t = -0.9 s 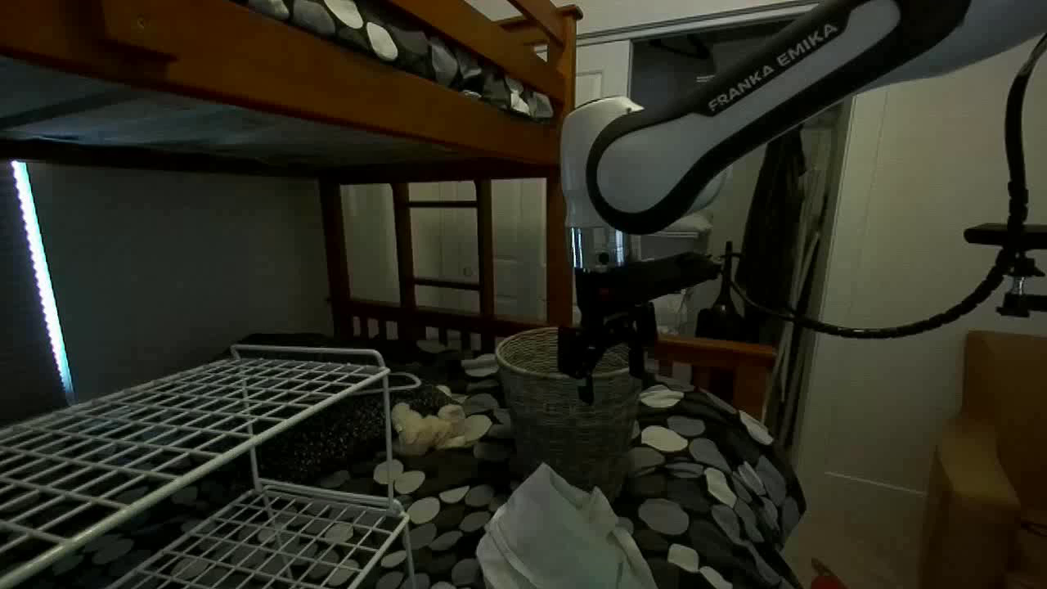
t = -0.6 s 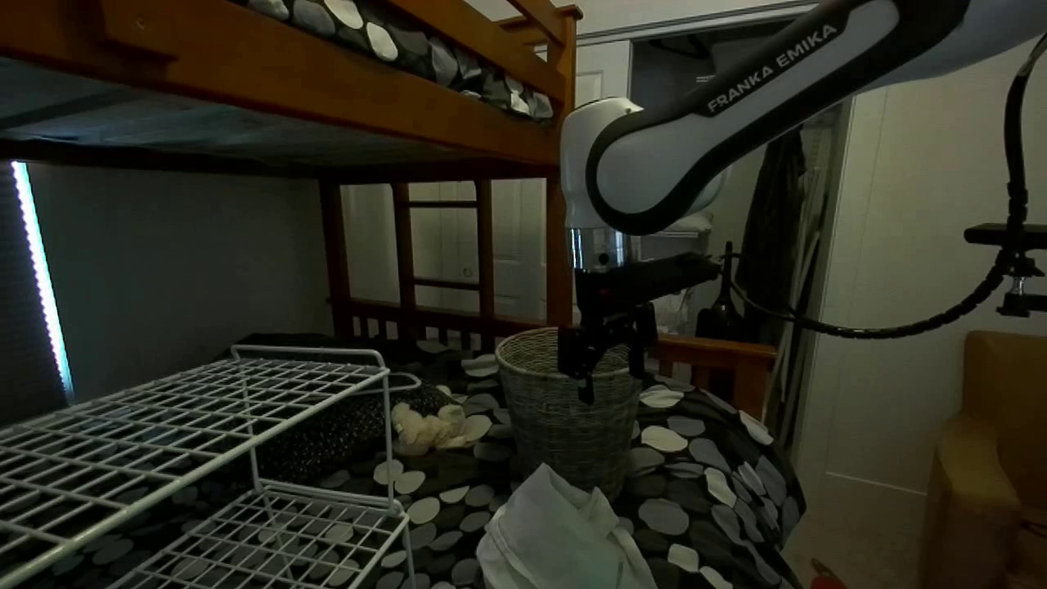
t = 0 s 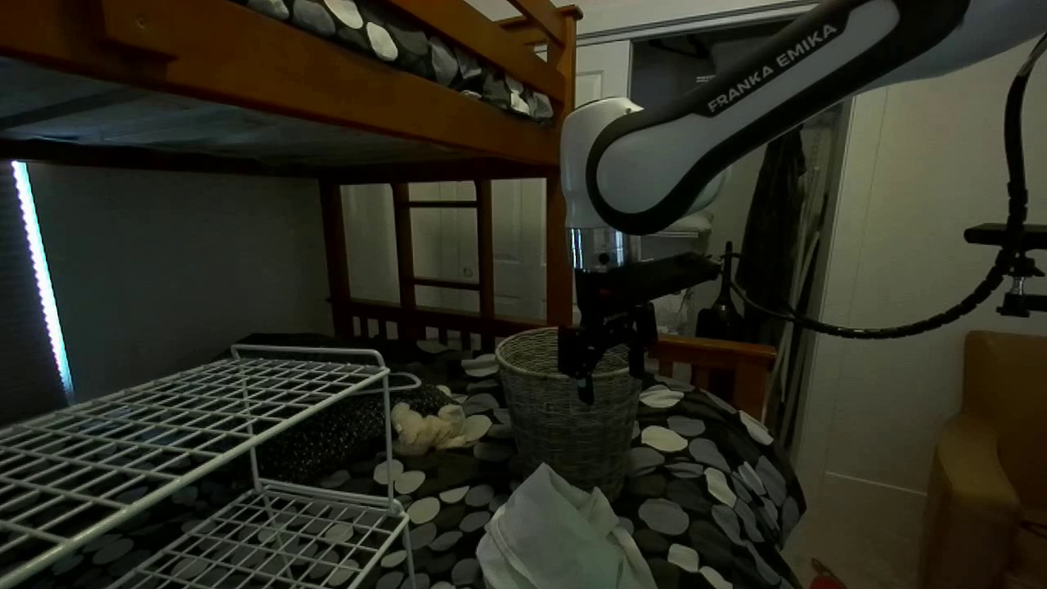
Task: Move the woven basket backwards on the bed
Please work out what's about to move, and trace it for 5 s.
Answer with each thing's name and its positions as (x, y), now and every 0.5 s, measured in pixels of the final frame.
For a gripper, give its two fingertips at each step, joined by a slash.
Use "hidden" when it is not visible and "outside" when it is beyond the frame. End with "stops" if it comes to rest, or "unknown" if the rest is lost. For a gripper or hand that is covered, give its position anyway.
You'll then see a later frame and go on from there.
woven basket: (569, 411) (569, 411) (569, 411) (569, 411) (569, 411) (569, 411) (573, 411) (577, 389) (574, 356) (572, 350) (541, 345)
gripper: (635, 376)/(589, 400) (619, 338)/(575, 359) (576, 311)/(538, 332) (547, 341)/(510, 362) (534, 378)/(497, 402) (531, 394)/(511, 408) (526, 399)/(523, 402) (536, 371)/(533, 374) (538, 333)/(536, 336) (538, 343)/(536, 346) (515, 339)/(513, 342)

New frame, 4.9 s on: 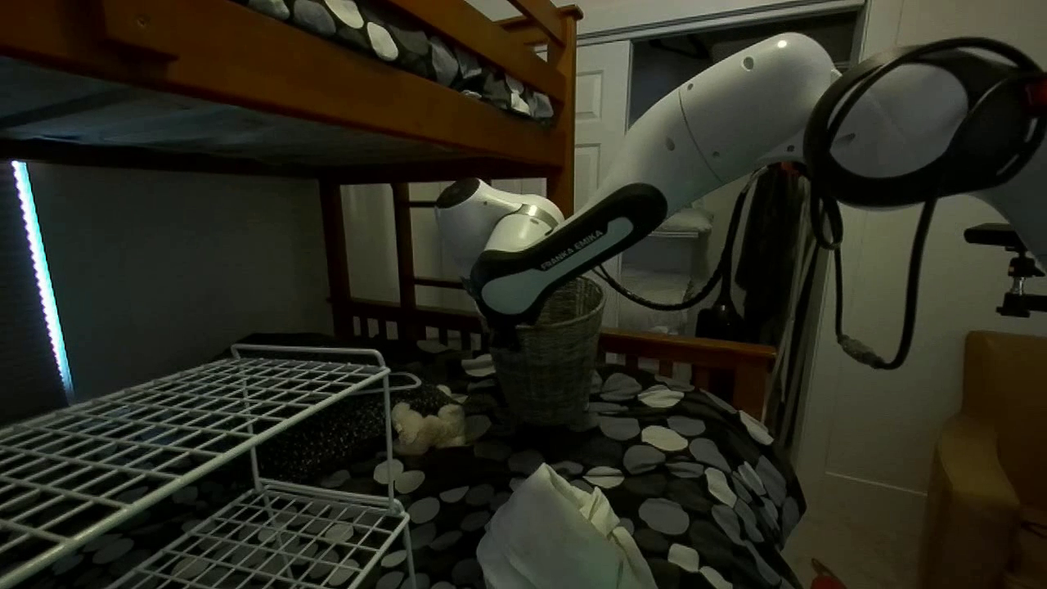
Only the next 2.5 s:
woven basket: (545, 347) (516, 333) (510, 347) (507, 358) stops
gripper: (518, 343)/(517, 346) (500, 325)/(499, 328) (499, 341)/(498, 344) (500, 335)/(495, 348) (500, 308)/(478, 335) (487, 315)/(457, 340)

